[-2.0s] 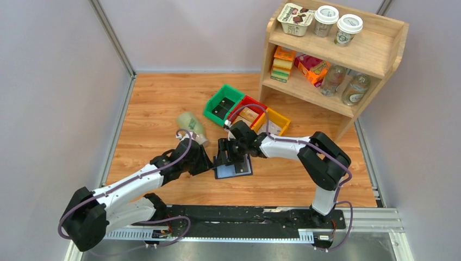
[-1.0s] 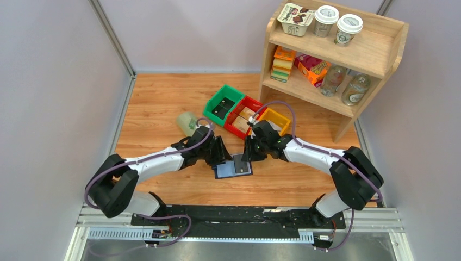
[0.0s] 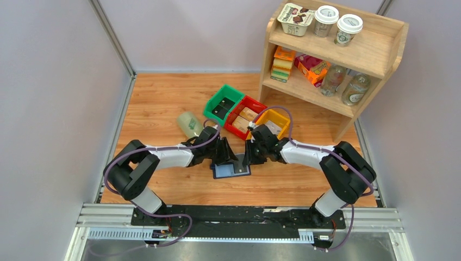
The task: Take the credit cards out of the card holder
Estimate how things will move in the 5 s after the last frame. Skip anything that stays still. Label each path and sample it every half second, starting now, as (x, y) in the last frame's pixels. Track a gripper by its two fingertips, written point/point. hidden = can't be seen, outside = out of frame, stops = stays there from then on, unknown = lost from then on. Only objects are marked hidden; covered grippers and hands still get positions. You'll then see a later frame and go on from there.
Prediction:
blue card holder: (231, 167) (230, 166) (230, 168) (229, 169) (228, 170) (227, 171) (227, 171) (227, 171) (223, 173) stops
first black credit card: (239, 164) (238, 164) (237, 165) (236, 166) (234, 167) (233, 167) (233, 167) (231, 168) (226, 170) stops
robot's left gripper: (233, 162)/(238, 160) (233, 162)/(235, 161) (234, 163)/(234, 163) (228, 167)/(228, 167) (219, 171)/(220, 170) (219, 171)/(219, 171) (220, 171)/(220, 171) (220, 171)/(220, 171) (218, 172)/(219, 172) (216, 171)/(222, 167) (220, 170)/(221, 169)
robot's right gripper: (243, 163)/(247, 163) (242, 163)/(245, 163) (242, 163)/(245, 163) (240, 163)/(240, 163) (240, 164)/(241, 164) (237, 161)/(241, 160) (237, 164)/(239, 163) (236, 165)/(237, 165) (233, 165)/(233, 165) stops

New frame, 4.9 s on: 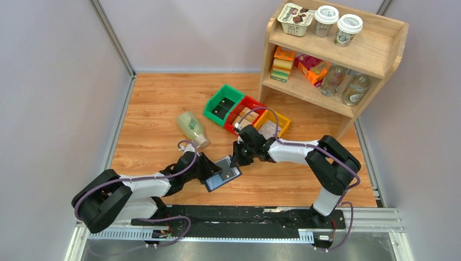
first black credit card: (225, 170) (224, 169) (224, 169) (223, 169) (227, 171) (226, 171) (224, 171) (223, 172) (218, 173) (210, 170) (211, 166)
robot's left gripper: (220, 170)/(222, 168) (219, 169)/(220, 168) (220, 166)/(220, 166) (221, 167)/(221, 167) (224, 169)/(224, 169) (222, 170)/(222, 170) (220, 171)/(220, 171) (220, 170)/(220, 170) (217, 170)/(217, 170) (207, 171)/(207, 171) (207, 161)/(207, 161)
robot's right gripper: (231, 166)/(231, 166) (230, 166)/(230, 166) (229, 167)/(230, 167) (229, 167)/(229, 167) (232, 167)/(234, 167) (232, 169)/(233, 169) (232, 170)/(232, 170) (231, 170)/(232, 170) (231, 170)/(232, 170) (231, 169)/(232, 169) (232, 158)/(242, 154)

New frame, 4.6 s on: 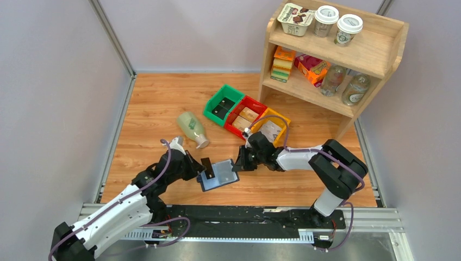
first black credit card: (207, 168) (212, 166) (217, 163) (221, 159) (220, 135) (220, 111) stops
robot's left gripper: (205, 167)/(205, 167) (211, 156)/(211, 156) (218, 161)/(218, 161) (218, 158)/(219, 159) (176, 134)/(192, 144) (158, 143)/(177, 147) (154, 142)/(174, 145) (154, 142)/(176, 146) (163, 142)/(184, 146) (182, 149)/(201, 151) (190, 169)/(209, 168)
robot's right gripper: (233, 168)/(234, 169) (229, 153)/(242, 143) (230, 160)/(233, 143) (226, 159)/(226, 159) (227, 139)/(227, 139) (222, 108)/(222, 108) (223, 102)/(223, 102) (219, 104)/(224, 106) (221, 101)/(237, 106) (230, 130)/(248, 130) (235, 162)/(253, 160)

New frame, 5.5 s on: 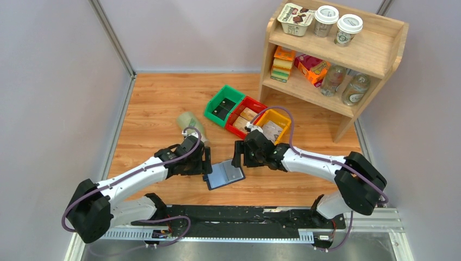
robot's left gripper: (195, 171)/(211, 170) (200, 176)/(209, 175) (205, 175)/(210, 174) (207, 174)/(210, 174) stops
robot's right gripper: (233, 163)/(247, 162) (231, 168)/(241, 167) (230, 169)/(240, 168) (228, 169)/(236, 168) (222, 171)/(229, 169) (228, 166)/(241, 163) (230, 168)/(241, 165) (229, 169)/(238, 167) (231, 168)/(240, 166) (230, 169)/(238, 167) (223, 171)/(230, 168)

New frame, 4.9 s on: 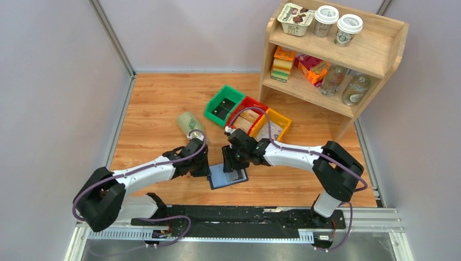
blue card holder: (228, 174) (227, 175) (226, 175) (225, 175) (225, 175) (224, 172) (225, 168) (226, 165) (228, 163) (227, 169) (226, 177)
robot's left gripper: (209, 173)/(210, 173) (205, 174)/(207, 174) (200, 167)/(204, 166) (216, 163)/(221, 162) (222, 169)/(227, 166) (225, 169)/(227, 168) (227, 164)/(227, 164) (227, 164)/(229, 162) (233, 162)/(233, 162) (223, 174)/(223, 174) (219, 173)/(222, 171)
robot's right gripper: (224, 171)/(232, 168) (213, 175)/(221, 173) (213, 174)/(221, 172) (233, 163)/(237, 162) (239, 169)/(241, 168) (238, 170)/(239, 170) (236, 171)/(237, 171) (236, 171)/(237, 171) (235, 173)/(236, 173) (237, 170)/(239, 169) (240, 167)/(242, 167)

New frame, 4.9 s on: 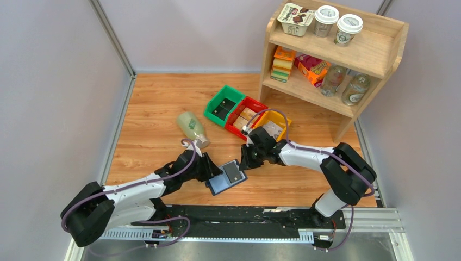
robot's left gripper: (219, 173)/(222, 172) (220, 175)/(224, 173) (224, 174)/(227, 172) (225, 169)/(225, 168) (224, 171)/(226, 169) (226, 169)/(226, 168) (228, 165)/(228, 165) (219, 169)/(219, 169) (213, 173)/(217, 171) stops

